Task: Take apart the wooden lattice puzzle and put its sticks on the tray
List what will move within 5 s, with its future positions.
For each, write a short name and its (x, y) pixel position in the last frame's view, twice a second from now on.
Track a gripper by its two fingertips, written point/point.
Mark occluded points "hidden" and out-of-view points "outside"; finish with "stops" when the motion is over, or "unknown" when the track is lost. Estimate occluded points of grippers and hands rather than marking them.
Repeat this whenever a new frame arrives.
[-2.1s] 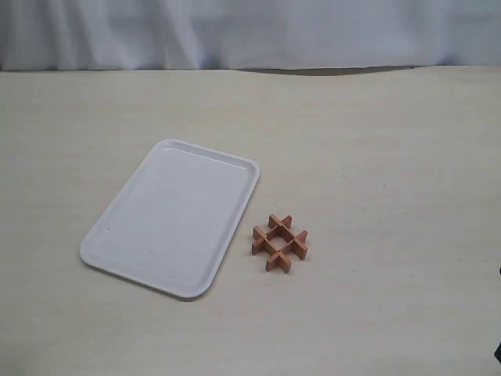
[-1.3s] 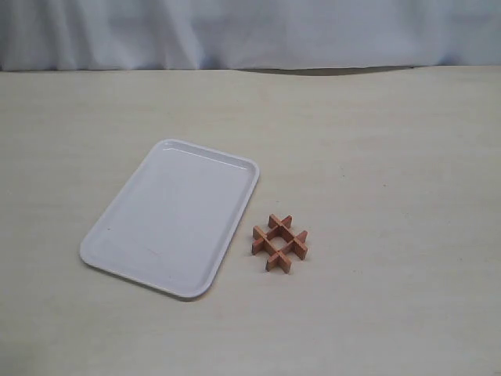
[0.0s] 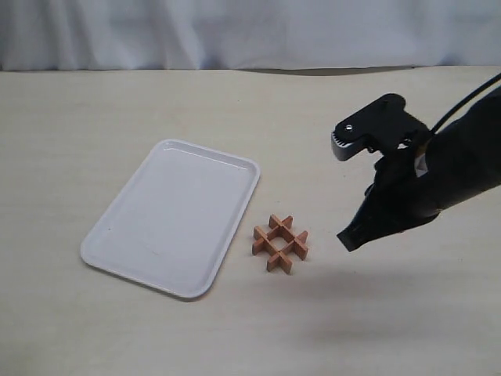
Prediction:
notched wooden stick: (288, 237) (288, 237) (288, 237) (288, 237) (288, 237) (287, 217) (287, 197) (214, 161) (168, 167) (187, 178) (193, 183)
robot's right gripper: (372, 216)/(374, 214) (348, 242)/(378, 218) (314, 259)/(340, 241) (298, 264)/(322, 248) (299, 256)/(313, 247) (301, 255)/(311, 248) (303, 220)/(307, 217) (248, 168)/(251, 165) (179, 189)/(182, 187) (200, 182)/(208, 179) (214, 149)/(239, 137)

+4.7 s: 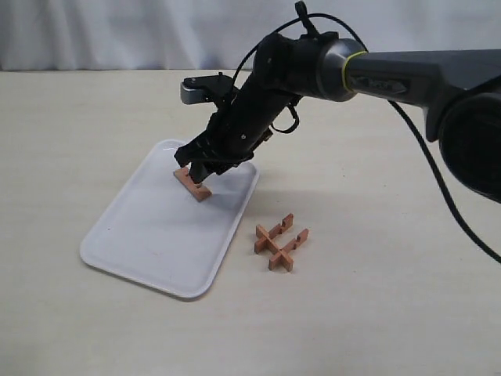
notched wooden stick: (275, 248) (275, 248) (275, 248) (275, 248) (275, 248) (275, 248) (271, 228) (223, 199) (154, 204) (177, 209) (177, 209)
robot's right gripper: (192, 180)/(215, 173) (233, 154)/(257, 142) (308, 233)/(333, 214) (284, 283)/(306, 259) (272, 284)/(293, 261) (288, 268)/(293, 264) (290, 247)/(293, 244) (243, 224)/(247, 220) (162, 218)/(166, 217) (196, 194)/(233, 173) (303, 244)/(321, 202)

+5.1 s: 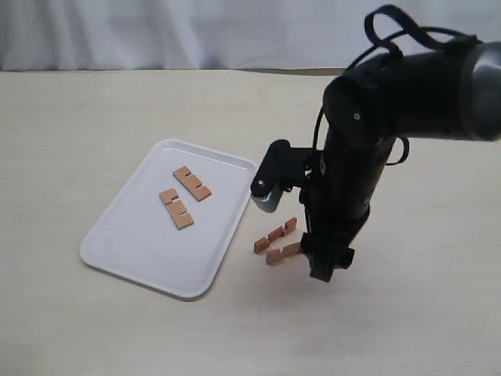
notched wooden stick: (291, 251) (291, 251) (296, 252) (274, 225) (222, 217) (160, 233) stops
notched wooden stick: (276, 236) (276, 236) (275, 231) (275, 230) (275, 230) (275, 230) (275, 230) (275, 230) (275, 230) (280, 229) (283, 228)
robot's right gripper: (317, 268)/(329, 223) (302, 267)/(311, 220) (307, 259)/(310, 242) (313, 241)/(314, 238) (209, 214)/(212, 210) (163, 241)/(183, 224) (272, 197)/(296, 165) (281, 244)/(301, 212) (285, 254)/(302, 225) (296, 247)/(303, 234) (299, 192)/(301, 190)

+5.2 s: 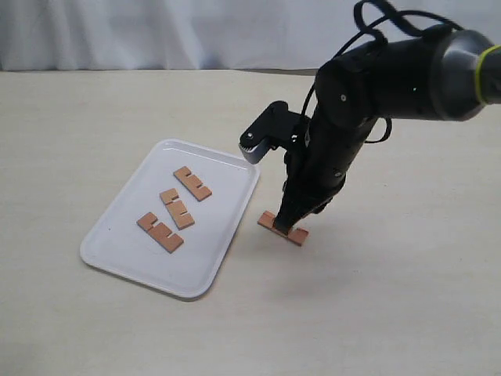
notched wooden stick: (283, 228) (283, 228) (283, 228) (283, 228) (283, 228) (283, 228) (272, 191) (224, 169) (188, 192) (191, 202) (191, 202)
robot's right gripper: (296, 214)/(304, 202) (292, 246)/(309, 219) (295, 249)/(308, 230) (296, 247)/(307, 232) (295, 248)/(307, 231) (293, 254)/(309, 232) (296, 232)/(306, 217) (212, 202)/(227, 189) (179, 208)/(217, 180) (229, 186)/(232, 184) (398, 150)/(401, 149)

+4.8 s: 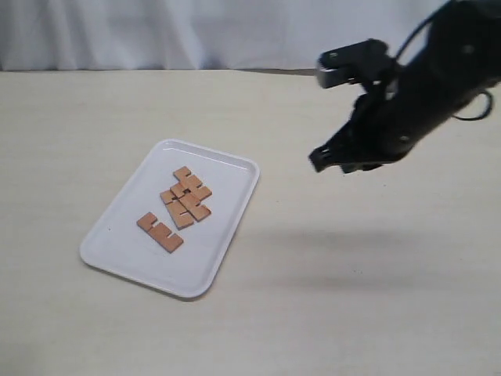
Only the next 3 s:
robot's right gripper: (336, 169)/(339, 168) (497, 108)/outside outside outside outside outside outside

